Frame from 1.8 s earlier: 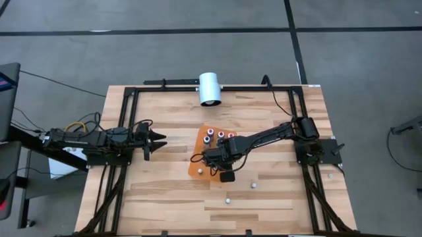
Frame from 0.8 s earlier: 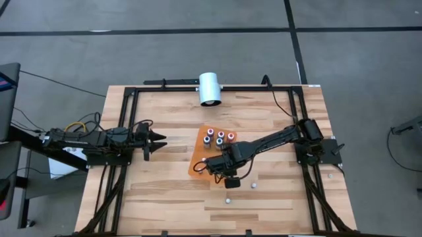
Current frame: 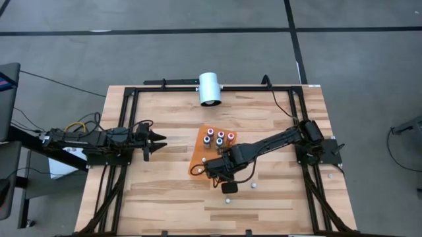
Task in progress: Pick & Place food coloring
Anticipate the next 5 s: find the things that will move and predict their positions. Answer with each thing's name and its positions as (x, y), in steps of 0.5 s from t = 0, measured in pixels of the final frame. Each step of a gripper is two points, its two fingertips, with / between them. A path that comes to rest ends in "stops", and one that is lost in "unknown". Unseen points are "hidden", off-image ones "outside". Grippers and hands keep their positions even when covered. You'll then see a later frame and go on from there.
robot's right gripper: (223, 175)/(222, 171) (218, 169)/(217, 165) (215, 168)/(215, 164) (212, 167)/(212, 163) (213, 166)/(213, 162) (211, 164)/(211, 161) (212, 165)/(212, 161) (212, 165)/(212, 161) (212, 165)/(212, 160) (213, 166)/(213, 158) (217, 162)/(217, 155)

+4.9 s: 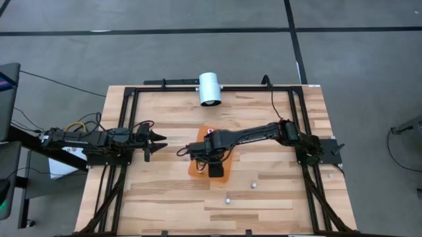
robot's right gripper: (214, 162)/(214, 156) (230, 162)/(229, 156) (252, 171)/(252, 165) (260, 184)/(261, 178) (257, 189)/(258, 183) (255, 188)/(256, 183) (252, 188)/(253, 182) (252, 188)/(253, 183) (252, 187)/(252, 183) (250, 182)/(251, 179) (232, 160)/(233, 157)

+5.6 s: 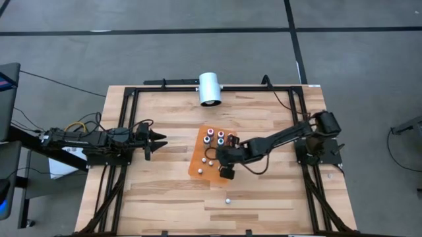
robot's right gripper: (219, 159)/(220, 156) (220, 160)/(220, 157) (222, 162)/(223, 159) (224, 161)/(224, 158) (223, 162)/(224, 157) (223, 162)/(224, 156) (223, 160)/(224, 154) (241, 180)/(240, 174) (237, 204)/(235, 198) (230, 205)/(228, 198) (227, 205)/(226, 198)

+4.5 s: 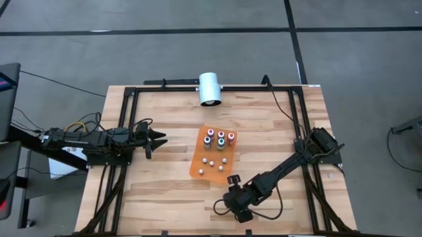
robot's right gripper: (230, 205)/(228, 198) (227, 205)/(226, 198) (227, 204)/(226, 198) (228, 203)/(227, 198) (228, 203)/(227, 198) (228, 201)/(227, 198) (227, 195)/(226, 192) (222, 174)/(222, 171) (217, 158)/(217, 155) stops

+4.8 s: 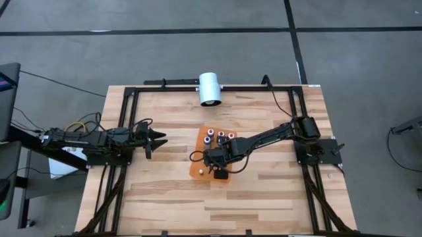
robot's right gripper: (216, 160)/(216, 157) (216, 158)/(216, 156) (216, 159)/(216, 156) (216, 160)/(216, 155) (216, 153)/(216, 147) (233, 155)/(234, 150) (257, 148)/(257, 143) (270, 143)/(270, 139) (272, 147)/(271, 142) (267, 151)/(266, 145) (267, 152)/(265, 147)

